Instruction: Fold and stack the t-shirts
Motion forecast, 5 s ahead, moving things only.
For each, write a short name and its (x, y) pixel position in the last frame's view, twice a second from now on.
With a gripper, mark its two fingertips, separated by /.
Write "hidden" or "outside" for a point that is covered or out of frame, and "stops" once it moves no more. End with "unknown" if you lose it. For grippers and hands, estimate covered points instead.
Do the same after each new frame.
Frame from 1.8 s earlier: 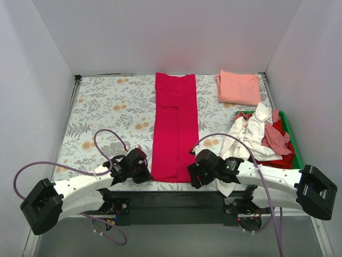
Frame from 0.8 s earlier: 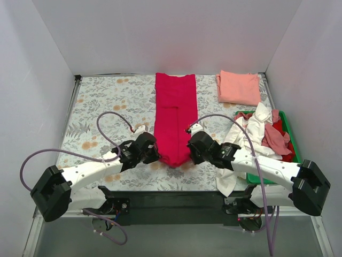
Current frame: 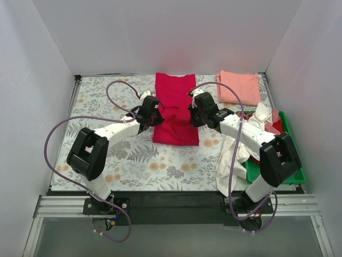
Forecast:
crimson t-shirt: (176, 110) (176, 108) (176, 107) (176, 107) (176, 107) (174, 114) (172, 122) (170, 126) (168, 125) (168, 121) (167, 120)
robot's left gripper: (161, 119)/(162, 119) (162, 111)/(162, 111) (156, 114)/(167, 109) (150, 125)/(165, 118) (152, 138)/(158, 134) (157, 137)/(158, 137) (152, 157)/(152, 156) (147, 159)/(147, 159) (144, 130)/(145, 129) (142, 113)/(143, 112) (144, 103)/(145, 102)
robot's right gripper: (191, 122)/(191, 122) (192, 113)/(192, 113) (189, 111)/(193, 110) (191, 126)/(202, 124) (193, 136)/(201, 136) (196, 139)/(196, 139) (195, 159)/(195, 159) (192, 160)/(192, 160) (194, 128)/(194, 128) (193, 116)/(193, 116) (191, 105)/(191, 105)

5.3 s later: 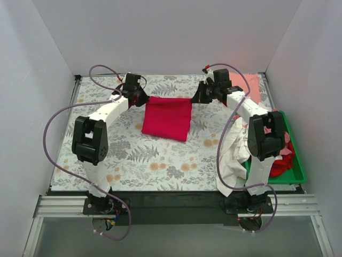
crimson t-shirt: (167, 118) (168, 118) (168, 118) (168, 118) (168, 118) (167, 116) (169, 114) (197, 102) (219, 88) (221, 80) (227, 75)
robot's left gripper: (146, 101)/(147, 100) (139, 104)/(152, 95) (132, 127)/(145, 115) (130, 142)/(142, 129) (131, 149)/(142, 137) (131, 148)/(141, 136) (128, 148)/(139, 135) (125, 147)/(136, 135) (123, 148)/(134, 135) (121, 149)/(132, 136) (120, 149)/(131, 135)
robot's right gripper: (191, 101)/(191, 101) (190, 97)/(202, 98) (191, 121)/(205, 121) (187, 120)/(202, 119) (183, 118)/(194, 118) (181, 119)/(185, 119) (185, 111)/(185, 111) (214, 91)/(214, 91) (229, 71)/(229, 71) (227, 65)/(227, 65) (237, 61)/(237, 61)

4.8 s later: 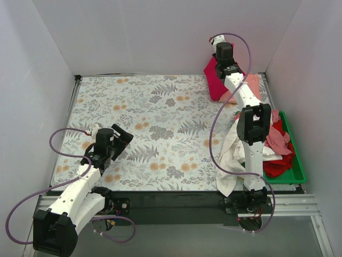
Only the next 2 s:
crimson t-shirt: (223, 76) (232, 75) (241, 83) stops
robot's left gripper: (120, 149)/(132, 135) (120, 149)/(131, 135) (119, 149)/(130, 135) (119, 149)/(131, 135) (124, 143)/(135, 129)
robot's right gripper: (231, 60)/(231, 60) (247, 64)/(247, 64) (251, 76)/(267, 77) (242, 72)/(259, 72) (207, 106)/(224, 102)

